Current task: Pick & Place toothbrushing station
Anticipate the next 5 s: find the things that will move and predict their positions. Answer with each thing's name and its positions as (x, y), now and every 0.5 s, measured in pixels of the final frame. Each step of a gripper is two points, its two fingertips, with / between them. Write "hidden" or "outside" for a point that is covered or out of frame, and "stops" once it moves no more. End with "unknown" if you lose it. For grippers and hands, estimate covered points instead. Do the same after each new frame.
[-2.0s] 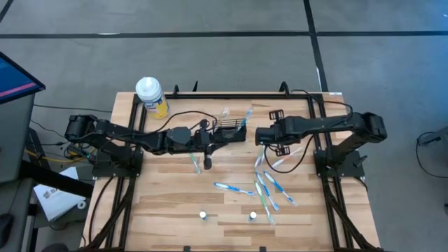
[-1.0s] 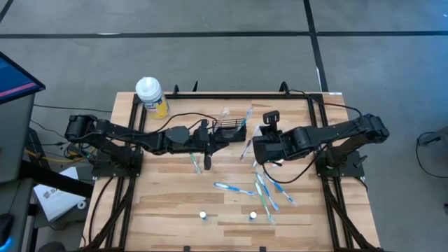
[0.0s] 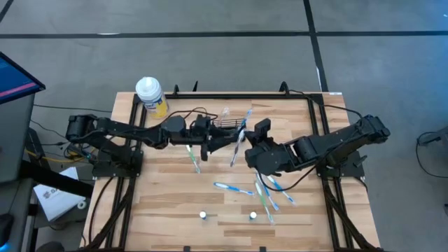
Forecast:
purple and white toothbrush: (237, 148) (236, 147) (236, 147) (236, 147) (236, 147) (237, 144) (236, 142) (231, 136) (227, 131) (219, 125) (217, 121)
robot's left gripper: (231, 135)/(231, 143) (235, 136)/(234, 144) (236, 134)/(236, 141) (240, 137)/(238, 145) (240, 139)/(239, 142) (239, 142)/(239, 142) (239, 139)/(239, 139) (239, 136)/(239, 136) (233, 131)/(233, 132) (221, 120)/(221, 120) (220, 114)/(220, 114)
robot's right gripper: (245, 132)/(245, 132) (243, 131)/(243, 131) (243, 132)/(243, 132) (242, 133)/(242, 133) (242, 133)/(242, 133) (242, 132)/(242, 132) (242, 132)/(242, 127) (248, 129)/(249, 123) (256, 127)/(257, 122) (254, 128)/(256, 123) (254, 131)/(256, 125)

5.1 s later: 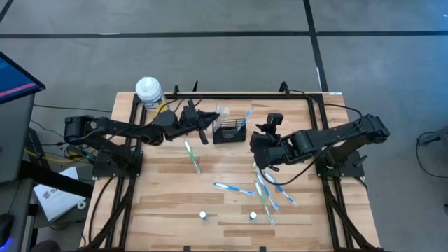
robot's left gripper: (219, 113)/(219, 113) (217, 110)/(217, 111) (218, 109)/(218, 109) (216, 112)/(216, 112) (219, 115)/(219, 115) (219, 118)/(219, 118) (215, 117)/(217, 119) (214, 114)/(217, 118) (211, 113)/(215, 119) (209, 113)/(213, 120) (207, 121)/(211, 128)

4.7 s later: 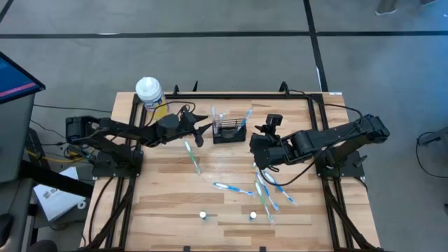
green and white toothbrush: (193, 157) (193, 157) (193, 157) (193, 157) (193, 158) (193, 158) (194, 159) (195, 159) (199, 162) (205, 161) (209, 153)
robot's left gripper: (208, 117)/(212, 123) (207, 126)/(210, 133) (202, 147)/(203, 153) (197, 158)/(196, 164) (195, 162)/(193, 167) (196, 161)/(194, 167) (199, 162)/(197, 168) (199, 165)/(199, 165) (202, 165)/(202, 165) (207, 162)/(207, 162) (209, 150)/(209, 150)

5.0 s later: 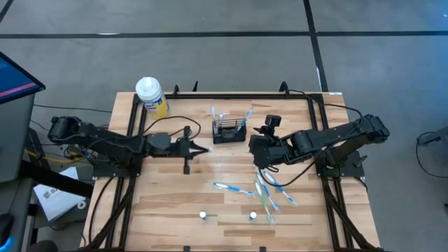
green and white toothbrush: (209, 153) (209, 137) (208, 127) (210, 125) (213, 122) (215, 122) (216, 125) stops
robot's left gripper: (209, 150)/(209, 150) (210, 133)/(210, 133) (209, 122)/(209, 122) (212, 115)/(212, 115) (213, 114)/(213, 114) (214, 117)/(214, 117) (218, 121)/(218, 121) (214, 123)/(214, 123) stops

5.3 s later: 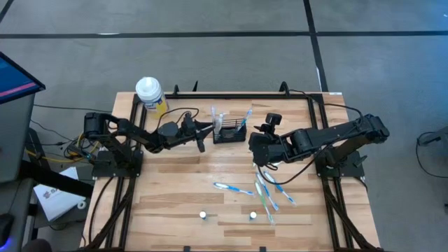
pink and white toothbrush: (286, 157) (286, 157) (286, 157) (286, 157) (286, 157) (286, 157) (286, 157) (286, 157) (283, 155) (273, 154) (257, 152)
robot's left gripper: (213, 123)/(215, 127) (205, 126)/(207, 130) (206, 134)/(207, 138) (207, 137)/(208, 141) (207, 137)/(208, 142) (207, 137)/(208, 142) (207, 137)/(208, 142) (207, 137)/(208, 142) (207, 138)/(208, 142) (208, 141)/(208, 145) (208, 143)/(208, 146)
robot's right gripper: (253, 133)/(254, 127) (254, 148)/(254, 141) (259, 152)/(259, 146) (264, 158)/(263, 152) (279, 158)/(279, 152) (283, 161)/(283, 156) (284, 160)/(284, 155) (284, 159)/(284, 159) (279, 158)/(279, 158) (272, 157)/(272, 157) (259, 150)/(259, 150)

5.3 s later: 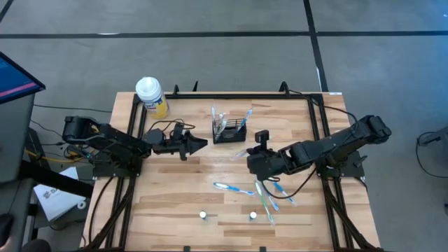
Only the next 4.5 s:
pink and white toothbrush: (248, 150) (233, 150) (209, 159) (207, 159) (203, 163) (203, 163) (204, 162) (201, 165) (199, 167) (199, 169)
robot's left gripper: (208, 142)/(208, 144) (208, 150)/(207, 151) (206, 159)/(206, 158) stops
robot's right gripper: (247, 150)/(247, 150) (231, 153)/(231, 153) (209, 159)/(209, 159) (206, 161)/(206, 161) (201, 166)/(201, 166) (201, 167)/(201, 167) (202, 166)/(202, 166) (199, 166)/(199, 166) (198, 168)/(198, 168) (196, 172)/(196, 172)

